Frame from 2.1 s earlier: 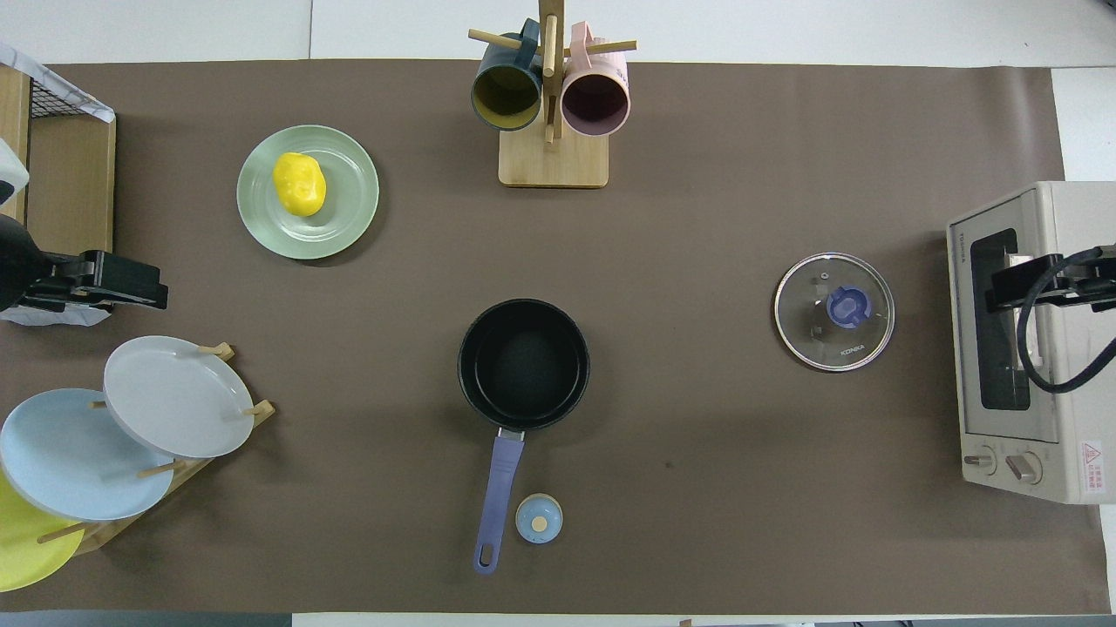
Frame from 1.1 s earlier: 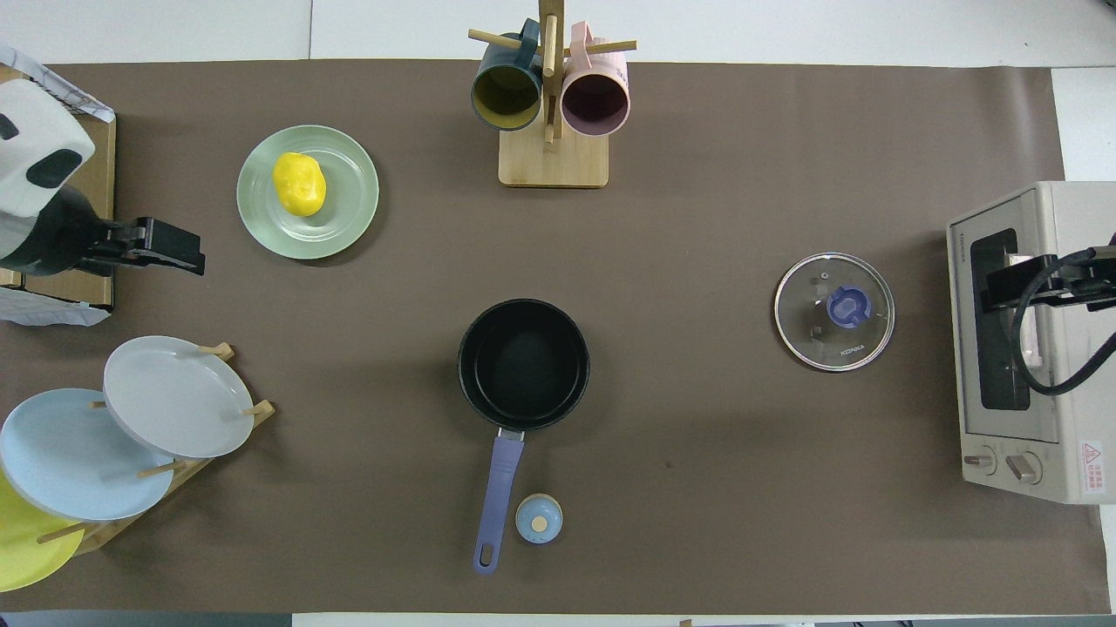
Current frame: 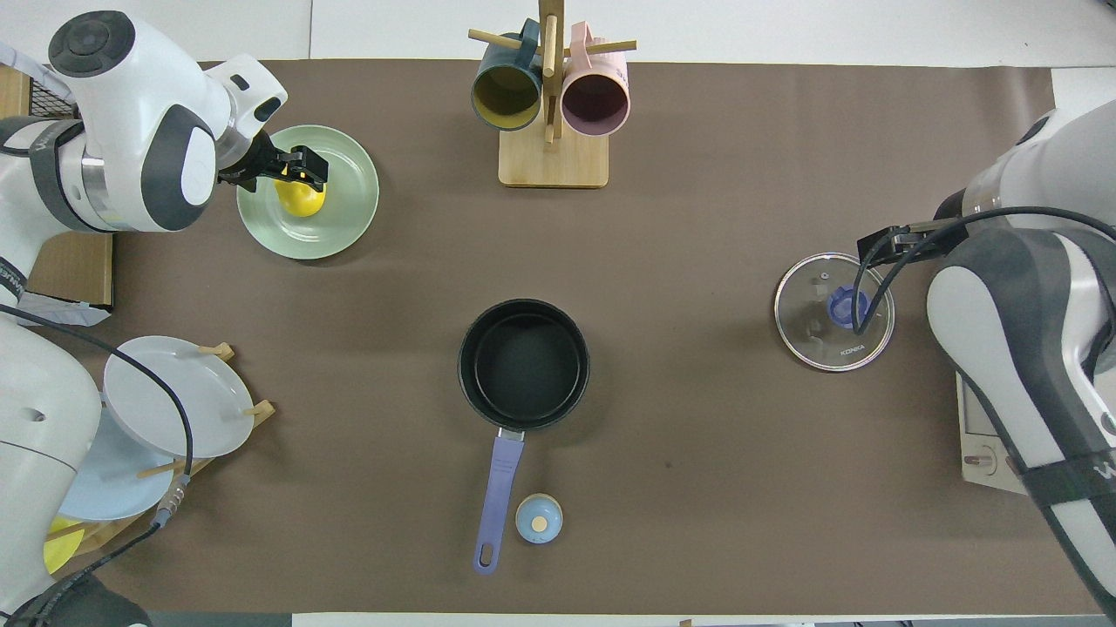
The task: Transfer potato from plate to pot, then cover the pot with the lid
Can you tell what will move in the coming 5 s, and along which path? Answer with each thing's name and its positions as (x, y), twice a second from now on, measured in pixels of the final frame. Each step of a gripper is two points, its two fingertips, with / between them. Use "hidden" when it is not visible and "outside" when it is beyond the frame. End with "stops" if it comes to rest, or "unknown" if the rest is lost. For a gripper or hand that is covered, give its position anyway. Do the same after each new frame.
yellow potato: (300, 183) (300, 183) (300, 183) (297, 184) (287, 188) (443, 316) (516, 364) (525, 367) (529, 377) hidden hidden
glass lid with blue knob: (834, 312) (834, 312) (834, 312) (834, 312) (834, 312) (834, 312) (834, 312) (834, 307) (830, 288) (810, 280) (788, 280)
robot's left gripper: (314, 182)/(252, 183) (318, 173)/(257, 174) (324, 176)/(264, 178) (317, 177)/(275, 180) (310, 173)/(261, 183) (462, 291)/(410, 304) (532, 339)/(486, 350) (541, 346)/(497, 355) (547, 360)/(503, 366) (548, 370)/(505, 374) (556, 370)/(494, 375)
robot's right gripper: (944, 252)/(868, 260) (895, 270)/(829, 280) (882, 287)/(818, 297) (877, 293)/(814, 304) (873, 296)/(812, 310) (874, 299)/(814, 316) (870, 301)/(816, 318) (864, 298)/(823, 311) (863, 273)/(819, 285) (848, 261)/(800, 272) (819, 267)/(769, 277)

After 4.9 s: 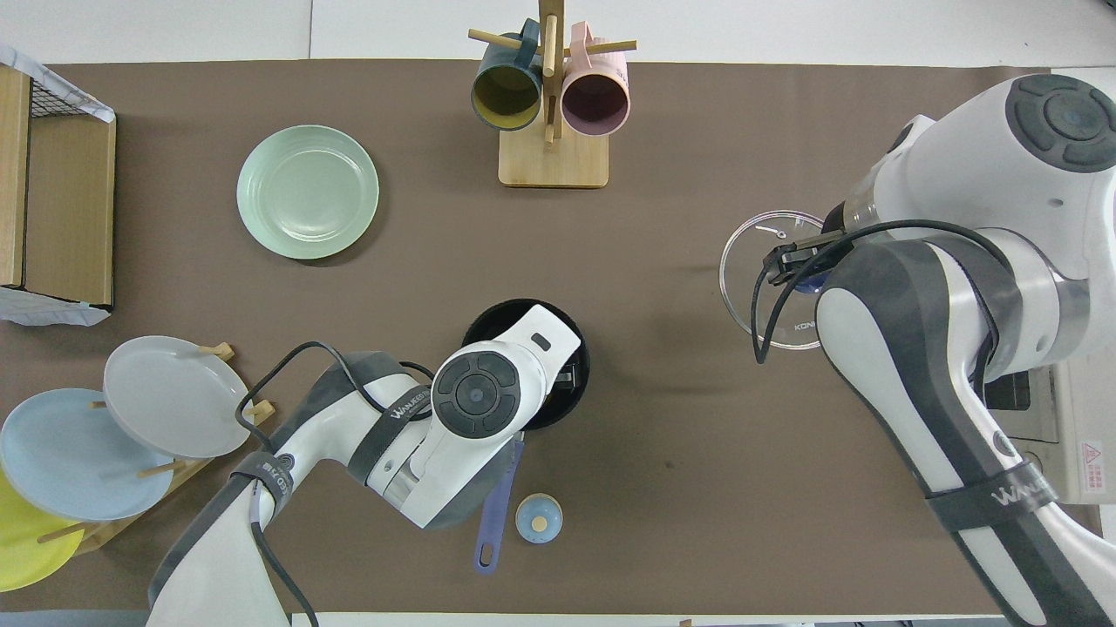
glass lid with blue knob: (790, 280) (774, 281) (703, 293) (584, 341) hidden hidden hidden hidden hidden (523, 362) (523, 362)
robot's left gripper: (556, 371)/(494, 375) (532, 352)/(466, 356) (410, 281)/(326, 289) (177, 264)/(85, 261) (146, 275)/(52, 270) (131, 288)/(33, 284) (131, 285)/(32, 280) (128, 289)/(28, 283) stops
robot's right gripper: (822, 267)/(772, 277) (808, 268)/(757, 277) (741, 282)/(688, 287) (596, 341)/(542, 342) (561, 353)/(511, 354) (554, 355)/(505, 357) (550, 354)/(502, 355) (549, 352)/(501, 354) (548, 354)/(500, 355) stops

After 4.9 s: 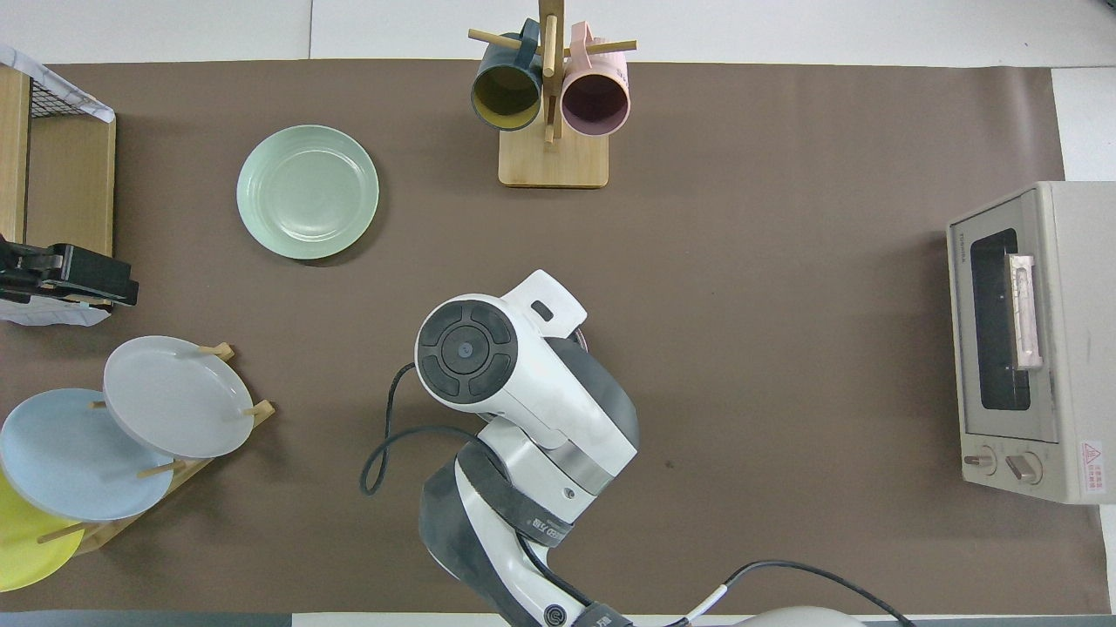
robot's left gripper: (124, 290)/(23, 290) (125, 290)/(24, 290) (125, 290)/(24, 290) (124, 290)/(23, 290) (123, 291)/(22, 290) (114, 292)/(11, 292) (91, 297)/outside (93, 327)/outside (121, 320)/(20, 321) (127, 314)/(27, 317) (128, 314)/(28, 317)
robot's right gripper: (544, 361)/(496, 362) (579, 334)/(507, 332) (680, 272)/(597, 270) (878, 248)/(782, 250) (987, 290)/(887, 293) (1037, 292)/(938, 296) (1063, 284)/(963, 286) (1102, 285)/(1003, 282) (1098, 281)/(998, 280) stops

